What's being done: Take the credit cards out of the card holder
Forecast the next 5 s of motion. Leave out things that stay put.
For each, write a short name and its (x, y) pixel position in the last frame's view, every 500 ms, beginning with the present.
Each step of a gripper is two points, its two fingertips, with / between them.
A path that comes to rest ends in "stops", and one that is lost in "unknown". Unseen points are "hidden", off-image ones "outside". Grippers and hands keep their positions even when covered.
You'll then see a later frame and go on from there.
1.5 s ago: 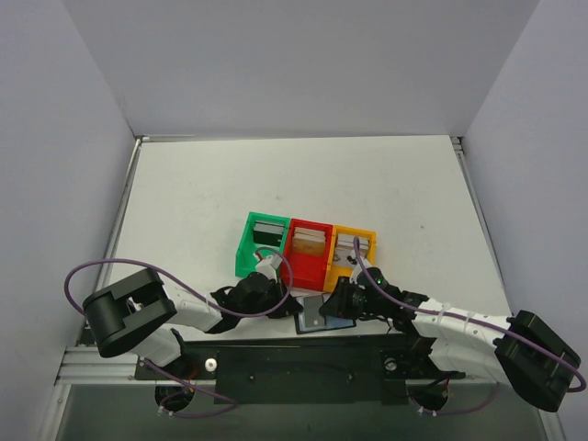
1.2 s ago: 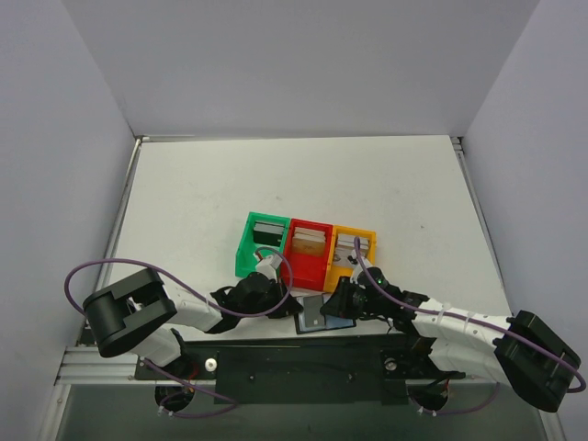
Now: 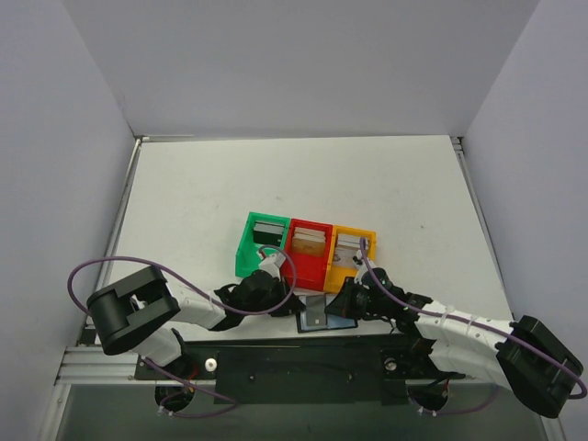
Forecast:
black credit card: (315, 311) (316, 311) (318, 311) (318, 311) (319, 311) (319, 310) (327, 310) (335, 309) (340, 304) (331, 291) (316, 299)
robot's left gripper: (304, 307)/(304, 307) (305, 307)/(305, 307) (305, 307)/(305, 307) (305, 307)/(305, 307) (305, 307)/(305, 307) (305, 307)/(305, 307) (305, 307)/(305, 307) (303, 307)/(303, 307) (289, 309)/(296, 309) (276, 277)/(290, 282) (282, 273)/(286, 281)
robot's right gripper: (325, 311)/(325, 311) (327, 309)/(327, 309) (329, 309)/(329, 309) (328, 310)/(334, 312) (327, 311)/(331, 312) (328, 312)/(328, 312) (334, 312)/(334, 312) (341, 311)/(341, 311) (346, 307)/(346, 307) (339, 291)/(339, 291) (322, 299)/(322, 299)

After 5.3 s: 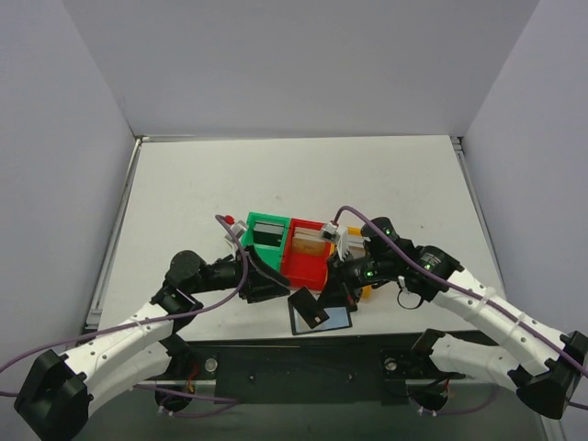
black credit card: (309, 308) (307, 310) (305, 305) (304, 300) (300, 294) (297, 285) (293, 243) (279, 231) (266, 231) (256, 234) (260, 234)
robot's left gripper: (289, 282)/(289, 290) (298, 304)/(298, 309) (299, 303)/(299, 303) (296, 298)/(296, 298) (292, 292)/(292, 292) (288, 290)/(288, 290) (248, 266)/(259, 270) (224, 273)/(239, 271) (218, 275)/(234, 271) stops
robot's right gripper: (316, 306)/(316, 306) (313, 306)/(313, 306) (312, 306)/(313, 304) (307, 297)/(309, 295) (301, 290)/(302, 289) (296, 286)/(296, 286) (294, 240)/(294, 240) (275, 233)/(275, 233) (263, 227)/(263, 227) (256, 232)/(256, 232) (262, 236)/(262, 236)

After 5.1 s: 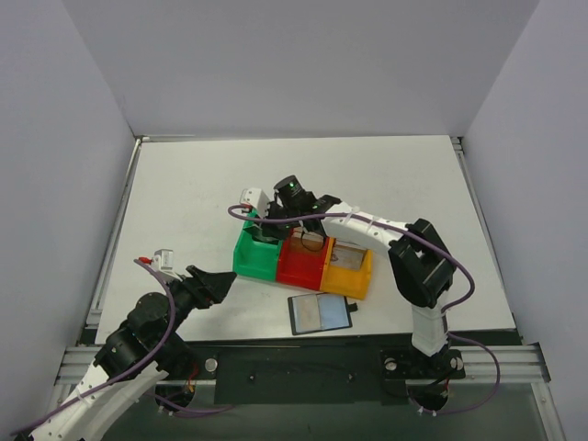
black credit card: (261, 234) (261, 223) (263, 238) (281, 265) (293, 293) (295, 296) (295, 298) (287, 292) (282, 286) stops
robot's left gripper: (218, 277)/(234, 273) (218, 277)/(234, 273) (219, 274)/(238, 271) (244, 261)/(255, 277) (276, 272)/(275, 293) (283, 281)/(281, 295) (287, 290)/(287, 291) (277, 287)/(277, 287) (271, 280)/(271, 280) stops
robot's right gripper: (263, 235)/(263, 235) (264, 224)/(264, 224) (266, 237)/(266, 237) (287, 268)/(287, 268) (299, 292)/(299, 292) (301, 297)/(301, 297) (299, 296)/(299, 296) (291, 293)/(293, 286) (276, 281)/(278, 277) stops

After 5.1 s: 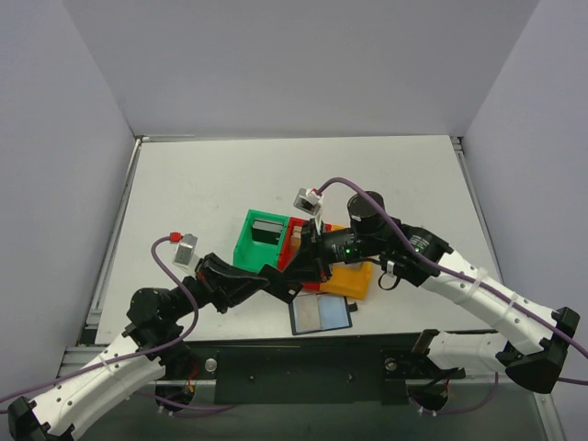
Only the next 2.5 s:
black credit card: (279, 284) (289, 245) (284, 237) (275, 235) (267, 233) (263, 232)
robot's left gripper: (268, 278)/(268, 278) (239, 262)/(246, 273) (220, 265)/(234, 265) (214, 266)/(229, 265) (210, 269)/(227, 267) (209, 269)/(227, 267)
robot's right gripper: (280, 278)/(280, 278) (291, 241)/(291, 241) (283, 231)/(283, 231) (265, 228)/(265, 228) (260, 229)/(260, 229) (258, 228)/(258, 228)

